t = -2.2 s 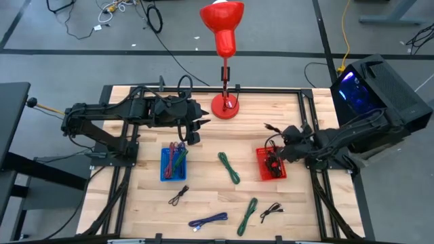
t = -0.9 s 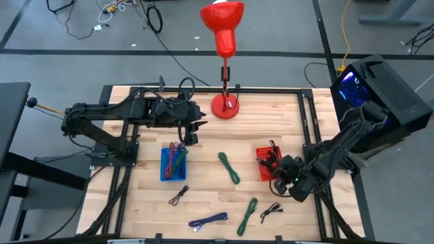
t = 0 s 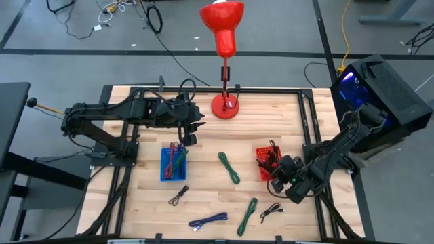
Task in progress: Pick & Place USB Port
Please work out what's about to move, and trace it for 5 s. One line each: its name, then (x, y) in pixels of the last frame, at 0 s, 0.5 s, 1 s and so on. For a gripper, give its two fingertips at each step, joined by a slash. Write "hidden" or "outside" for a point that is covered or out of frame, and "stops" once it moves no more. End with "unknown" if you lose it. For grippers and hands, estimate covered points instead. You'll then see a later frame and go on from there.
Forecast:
green USB cable: (229, 168) (229, 168) (229, 168) (229, 168) (229, 168) (229, 168) (229, 170) (231, 171) (232, 168) (228, 141) (203, 125)
robot's left gripper: (205, 116)/(206, 122) (211, 140)/(211, 146) (224, 168)/(221, 173) (231, 165)/(228, 170) (230, 165)/(227, 169) (230, 160)/(228, 165) (228, 165)/(225, 169) (224, 167)/(223, 169) (226, 166)/(226, 166) (223, 147)/(223, 148) (201, 122)/(201, 122)
robot's right gripper: (273, 172)/(275, 171) (269, 157)/(271, 154) (270, 152)/(271, 149) stops

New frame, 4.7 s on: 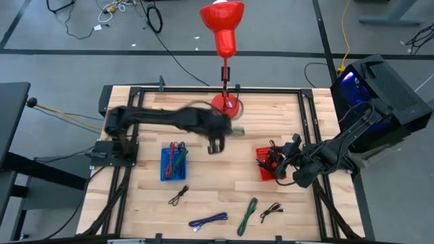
green USB cable: (227, 131) (188, 121) (181, 140) (174, 159) stops
robot's left gripper: (221, 134)/(221, 134) (186, 125)/(186, 125) (175, 153)/(175, 153) (173, 165)/(173, 166) (168, 165)/(168, 165) (167, 162)/(171, 163) (166, 161)/(171, 164) (174, 181)/(179, 185) (174, 196)/(179, 200) (173, 200)/(178, 203) (174, 203)/(174, 203)

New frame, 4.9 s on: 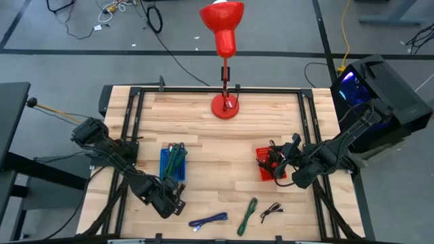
black USB cable: (178, 195) (195, 189) (212, 183) (230, 156) (237, 145) (238, 143) (241, 142) (255, 141) (274, 152) (273, 159) (270, 159)
robot's left gripper: (174, 203)/(175, 204) (181, 205)/(181, 205) (203, 196)/(203, 196) (225, 160)/(225, 160) (231, 149)/(231, 149) (231, 149)/(231, 149) (231, 147)/(231, 148) (230, 142)/(230, 146) (226, 139)/(226, 143) stops
robot's right gripper: (268, 150)/(269, 147) (268, 150)/(269, 147) (267, 150)/(269, 147) (257, 150)/(258, 147) (248, 145)/(249, 141) (245, 140)/(247, 133) (241, 140)/(241, 139) (256, 138)/(256, 138) (274, 152)/(274, 152) (276, 158)/(276, 158) (273, 160)/(276, 155)

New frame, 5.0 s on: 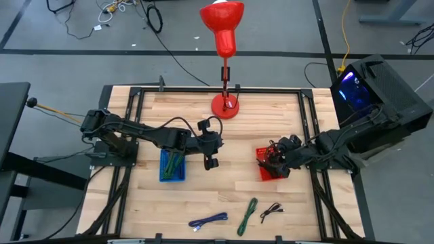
black USB cable: (271, 211) (271, 211) (271, 211) (271, 211) (271, 211) (271, 211) (269, 207) (265, 182) (267, 160) stops
robot's left gripper: (223, 140)/(223, 144) (222, 140)/(223, 144) (219, 139)/(220, 143) (216, 145)/(217, 149) stops
robot's right gripper: (273, 160)/(276, 155) (272, 157)/(276, 149) (268, 193)/(269, 185) (271, 215)/(272, 209) (274, 211)/(275, 205) (275, 210)/(275, 204) (273, 208)/(273, 207) (269, 177)/(269, 177) (271, 166)/(271, 166) stops

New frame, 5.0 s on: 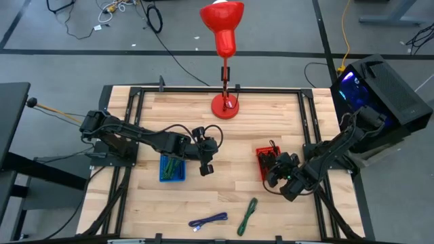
blue USB cable: (207, 220) (207, 220) (207, 220) (207, 220) (207, 220) (207, 220) (209, 222) (211, 218) (209, 198) (181, 173) (173, 159)
robot's left gripper: (216, 148)/(216, 152) (216, 148)/(216, 152) (216, 154)/(216, 158) (204, 191)/(204, 195) (203, 217)/(204, 221) (202, 220)/(202, 224) (202, 221)/(203, 224) (205, 219)/(205, 219) (207, 200)/(207, 201) (177, 176)/(177, 177) (171, 162)/(171, 162)
robot's right gripper: (269, 165)/(270, 164) (267, 165)/(269, 162) (263, 165)/(265, 161) (260, 165)/(262, 161) stops

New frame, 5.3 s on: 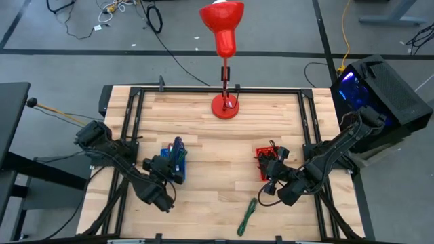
robot's left gripper: (174, 160)/(174, 160) (172, 163)/(173, 163) (172, 163)/(174, 163) (174, 160)/(180, 162) (197, 168)/(202, 171) (224, 182)/(227, 187) (237, 201)/(239, 205) (239, 210)/(242, 214) (242, 213)/(244, 218) (246, 220)/(248, 224) (244, 222)/(246, 226)

